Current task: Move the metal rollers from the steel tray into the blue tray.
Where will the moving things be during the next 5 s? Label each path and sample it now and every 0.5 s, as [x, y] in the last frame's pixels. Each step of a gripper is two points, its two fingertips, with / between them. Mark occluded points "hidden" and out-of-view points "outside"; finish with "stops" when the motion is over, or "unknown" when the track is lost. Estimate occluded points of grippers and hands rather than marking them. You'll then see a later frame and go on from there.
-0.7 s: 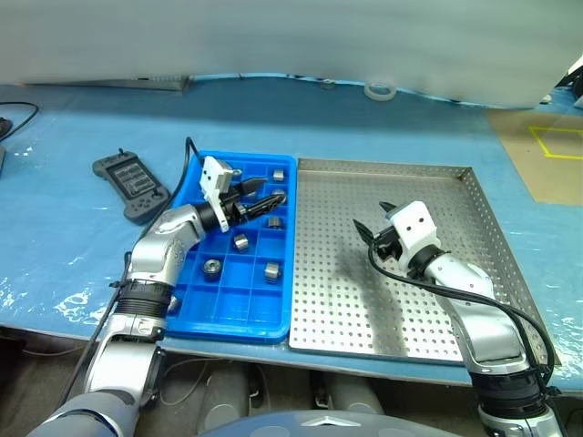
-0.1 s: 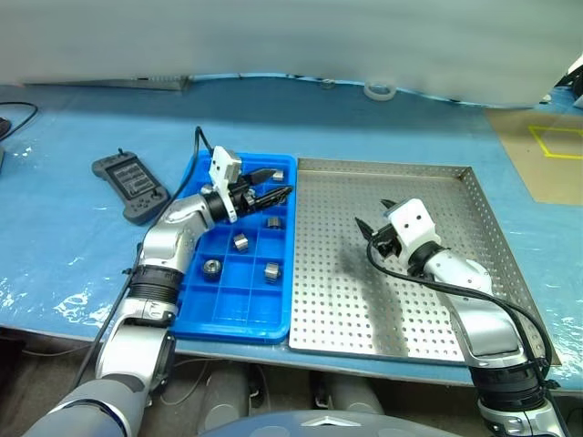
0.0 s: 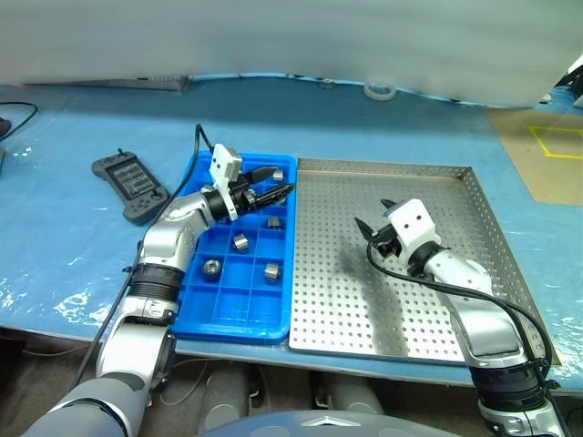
left gripper: [278, 168]/[295, 185] [266, 163]/[284, 178] [239, 153]/[259, 170] [231, 150]/[251, 169] [223, 148]/[244, 168] [225, 148]/[246, 169] [229, 149]/[249, 170] [230, 152]/[250, 173] [226, 161]/[245, 181] [222, 165]/[241, 186] [228, 163]/[248, 183]
right gripper: [354, 218]/[381, 200] [359, 210]/[385, 191] [376, 208]/[402, 188] [385, 203]/[412, 183] [394, 198]/[422, 178] [396, 197]/[424, 177] [392, 200]/[419, 179] [387, 202]/[413, 181] [377, 205]/[401, 184] [369, 208]/[393, 187] [370, 208]/[393, 186]

